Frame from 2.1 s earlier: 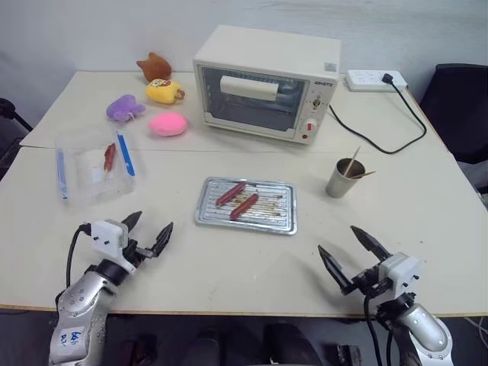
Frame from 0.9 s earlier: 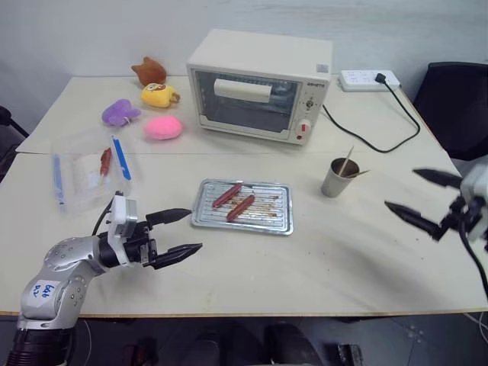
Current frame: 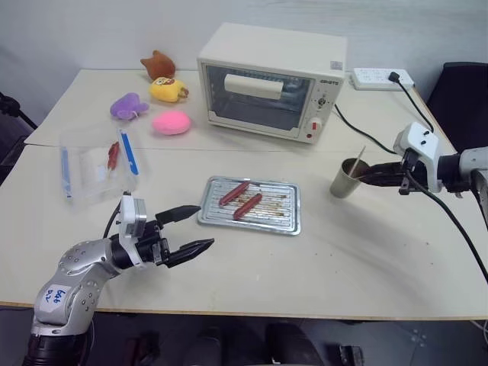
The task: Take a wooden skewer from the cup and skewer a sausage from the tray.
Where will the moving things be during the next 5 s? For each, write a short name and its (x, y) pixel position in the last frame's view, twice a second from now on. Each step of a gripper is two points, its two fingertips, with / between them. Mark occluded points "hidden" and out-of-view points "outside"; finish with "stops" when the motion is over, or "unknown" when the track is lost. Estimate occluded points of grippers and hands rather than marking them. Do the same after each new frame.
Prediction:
wooden skewer: (353, 167) (353, 171) (335, 166) (258, 200) (226, 205) (199, 206) (172, 206) (158, 199) (166, 198) (169, 199) (171, 196)
left gripper: (201, 207)/(214, 240) (205, 204)/(218, 237) (213, 201)/(224, 234) (232, 191)/(240, 223) (223, 193)/(229, 218) (195, 199)/(199, 213) (167, 206)/(169, 209) (152, 200)/(155, 203) (162, 199)/(165, 202) (166, 199)/(169, 201) (168, 196)/(171, 199)
right gripper: (358, 179)/(359, 175) (367, 165)/(367, 161) (366, 155)/(366, 151) (287, 189)/(287, 186) (283, 212)/(283, 201) (305, 240)/(307, 216) (328, 268)/(330, 231) (290, 234)/(291, 199) (249, 217)/(245, 189) (248, 217)/(246, 198) (249, 215)/(248, 206)

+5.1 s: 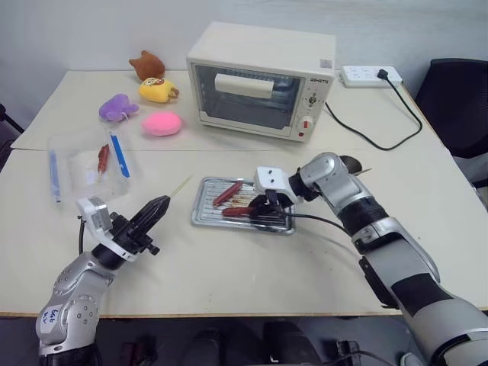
wooden skewer: (172, 195) (179, 207) (201, 243) (225, 247) (234, 247) (240, 244) (244, 242) (245, 242) (235, 242) (217, 243) (222, 243)
red sausage: (241, 211) (258, 215) (291, 234) (290, 248) (285, 250) (280, 248) (274, 246) (267, 245) (267, 244) (273, 242) (274, 242)
left gripper: (168, 195)/(171, 198) (177, 205)/(179, 208) (198, 240)/(199, 244) (218, 244)/(218, 248) (225, 243)/(225, 247) (230, 241)/(230, 245) (234, 238)/(234, 242) (235, 238)/(235, 242) (226, 239)/(226, 243) (209, 241)/(209, 245) (212, 240)/(212, 243)
right gripper: (249, 215)/(248, 207) (267, 219)/(266, 210) (303, 240)/(300, 229) (303, 255)/(300, 242) (299, 257)/(296, 244) (293, 255)/(291, 243) (286, 253)/(284, 240) (279, 251)/(278, 238) (280, 250)/(278, 237) (287, 249)/(285, 236) (287, 249)/(285, 236)

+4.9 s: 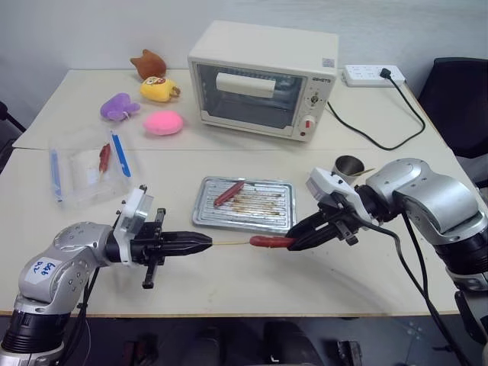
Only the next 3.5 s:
wooden skewer: (222, 243) (220, 244) (220, 244) (227, 244) (233, 244) (239, 243) (215, 224) (124, 156)
red sausage: (274, 242) (274, 242) (275, 243) (273, 243) (270, 242) (268, 241) (243, 217) (137, 135)
left gripper: (212, 240)/(212, 244) (211, 240)/(211, 244) (211, 241)/(211, 244) (217, 241)/(217, 245) (223, 241)/(223, 245) (229, 240)/(229, 244) (206, 224)/(207, 227) (116, 165)/(120, 166)
right gripper: (287, 249)/(285, 236) (288, 250)/(286, 236) (288, 250)/(286, 237) (285, 250)/(284, 237) (279, 249)/(277, 236) (271, 247)/(268, 234) (282, 242)/(278, 212) (297, 207)/(313, 165)

